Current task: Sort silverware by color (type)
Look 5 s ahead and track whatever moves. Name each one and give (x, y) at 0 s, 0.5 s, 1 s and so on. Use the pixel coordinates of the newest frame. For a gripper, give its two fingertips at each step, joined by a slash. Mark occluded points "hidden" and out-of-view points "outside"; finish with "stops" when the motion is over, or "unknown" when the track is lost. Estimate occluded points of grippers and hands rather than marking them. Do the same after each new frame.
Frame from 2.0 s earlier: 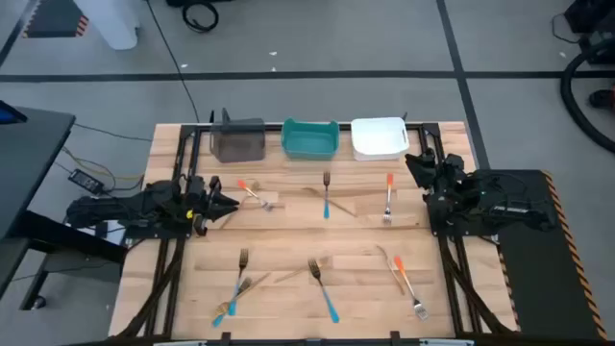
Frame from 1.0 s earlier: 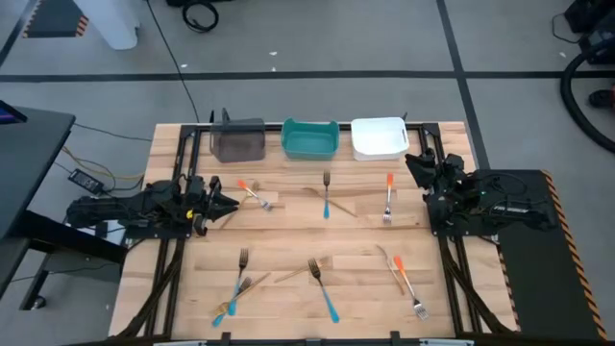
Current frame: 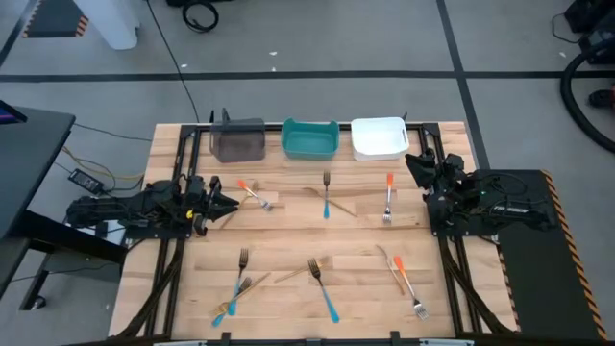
robot's left gripper: (239, 204)/(238, 209) (239, 204)/(238, 209) (239, 204)/(238, 209) (239, 198)/(238, 202) (209, 156)/(208, 160) (223, 165)/(223, 169) (225, 166)/(225, 170) (229, 169)/(229, 173) stops
robot's right gripper: (406, 160)/(405, 154) (406, 160)/(406, 154) (406, 159)/(406, 154) (412, 153)/(410, 149) (428, 129)/(428, 126) (379, 118)/(384, 113) (325, 157)/(329, 152) (317, 189)/(319, 184) (315, 193)/(317, 188) (309, 193)/(312, 188) (304, 181)/(305, 181)

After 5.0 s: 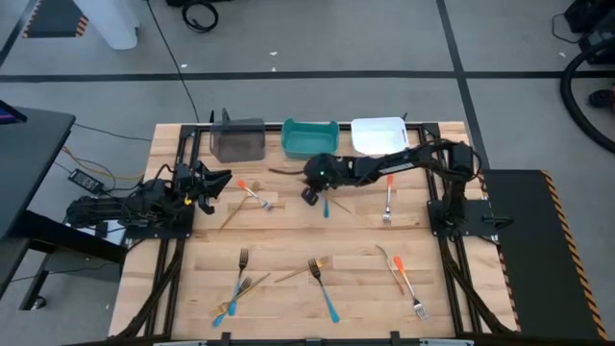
gold fork: (327, 197) (319, 132) (313, 131) (312, 136) stops
robot's left gripper: (232, 172)/(232, 176) (232, 172)/(233, 176) (232, 172)/(233, 176) (232, 172)/(233, 176) (232, 172)/(233, 176) (217, 156)/(219, 159) (210, 152)/(211, 156) (215, 152)/(216, 158) (245, 156)/(247, 163) (252, 172)/(254, 177) (258, 191)/(258, 196)
robot's right gripper: (304, 181)/(305, 181) (298, 93)/(299, 93) (294, 103)/(295, 102) (300, 124)/(301, 122) (297, 117)/(300, 113) (303, 86)/(306, 81) (320, 91)/(323, 84) (321, 95)/(324, 88) (321, 108)/(325, 101) (333, 122)/(335, 116) (338, 119)/(341, 114)

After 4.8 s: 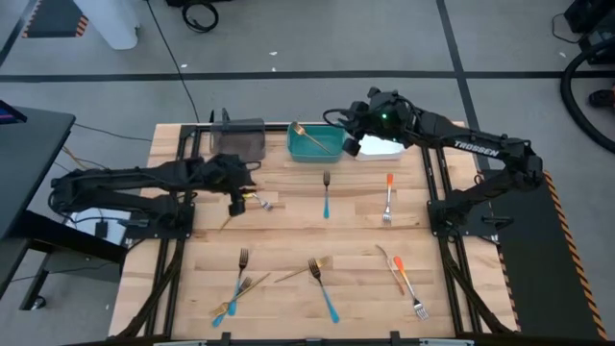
orange-handled fork: (256, 195) (256, 195) (256, 195) (261, 190) (267, 186) (258, 165) (237, 133) (238, 137) (239, 147) hidden (239, 151)
robot's left gripper: (256, 185)/(257, 190) (261, 193)/(260, 198) (260, 194)/(257, 199) (258, 196)/(256, 200) (260, 198)/(260, 199) (270, 157)/(270, 158) (240, 130)/(241, 130) (242, 131)/(242, 132) (246, 137)/(249, 141) (277, 161)/(278, 167) (292, 193)/(292, 199)
robot's right gripper: (338, 120)/(341, 114) (339, 118)/(342, 112) (342, 123)/(344, 117) (342, 124)/(345, 118) (342, 124)/(345, 118) (342, 124)/(345, 118) (345, 128)/(347, 122) (348, 136)/(350, 131) (356, 157)/(360, 153) (358, 198)/(362, 195) (351, 214)/(354, 211)

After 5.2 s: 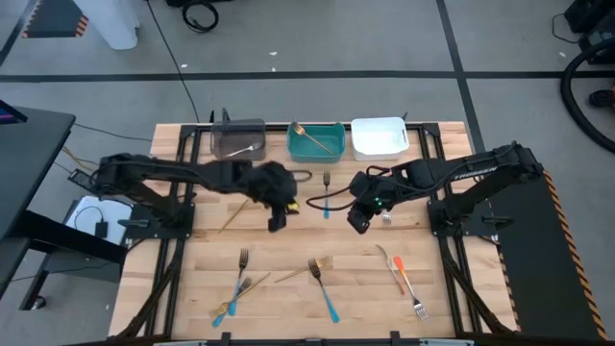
blue-handled fork: (324, 289) (324, 289) (324, 289) (324, 289) (324, 289) (325, 289) (330, 283) (340, 268) (347, 232) (350, 205) (346, 198)
robot's left gripper: (299, 209)/(299, 215) (309, 238)/(310, 243) (309, 255)/(311, 260) (310, 255)/(311, 260) (311, 256)/(312, 261) (312, 259)/(313, 264) (311, 270)/(312, 270) (319, 255)/(319, 255) (326, 204)/(326, 204) (326, 186)/(326, 186) (327, 177)/(328, 178)
robot's right gripper: (349, 215)/(352, 210) (352, 227)/(354, 222) (356, 239)/(358, 234) (357, 241)/(358, 235) (356, 239)/(357, 234) (355, 239)/(357, 234) (355, 237)/(356, 232) (351, 244)/(352, 239) (343, 222)/(345, 216) (338, 201)/(342, 194) (335, 194)/(340, 187)

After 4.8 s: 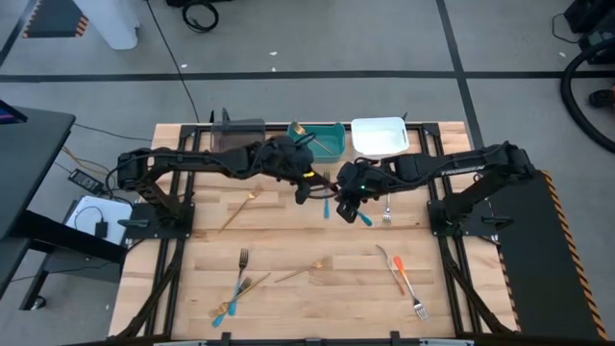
blue-handled fork: (345, 202) (347, 191) (347, 173) (375, 139) (381, 136) (379, 141) stops
robot's left gripper: (327, 181)/(327, 181) (326, 171)/(326, 171) (322, 157)/(323, 159) (318, 140)/(319, 143) (302, 156)/(304, 159) (284, 180)/(287, 183) (281, 211)/(284, 214) (271, 243)/(276, 245) (245, 261)/(251, 264) (233, 276)/(239, 278) (236, 272)/(242, 274)
robot's right gripper: (336, 199)/(340, 192) (335, 191)/(339, 185) (339, 171)/(340, 170) (366, 125)/(366, 125) (376, 126)/(378, 124) (379, 120)/(381, 116) (378, 116)/(380, 112) (375, 117)/(378, 114) (372, 128)/(375, 125) (363, 149)/(366, 146) (362, 163)/(365, 160)

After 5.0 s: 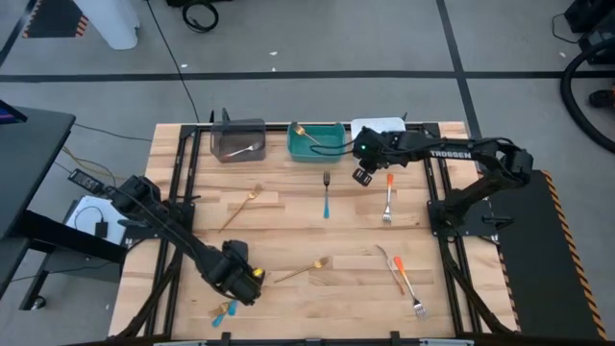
blue-handled fork: (238, 282) (238, 282) (238, 282) (242, 276) (247, 249) (251, 222) (267, 185) (290, 141) (305, 114) (309, 113) (312, 115)
robot's left gripper: (236, 272)/(242, 274) (238, 274)/(244, 275) (238, 273)/(243, 274) (242, 263)/(243, 263) (236, 248)/(237, 249) (244, 222)/(245, 223) (266, 164)/(267, 165) (295, 113)/(295, 113) (308, 101)/(309, 101) stops
robot's right gripper: (362, 163)/(365, 160) (361, 166)/(364, 162) (362, 165)/(364, 161) (362, 167)/(364, 163) (362, 167)/(365, 164) (356, 172)/(359, 169) (321, 175)/(322, 172) (312, 144)/(314, 139) (314, 125)/(317, 119) (310, 119)/(313, 115) (299, 116)/(301, 114)

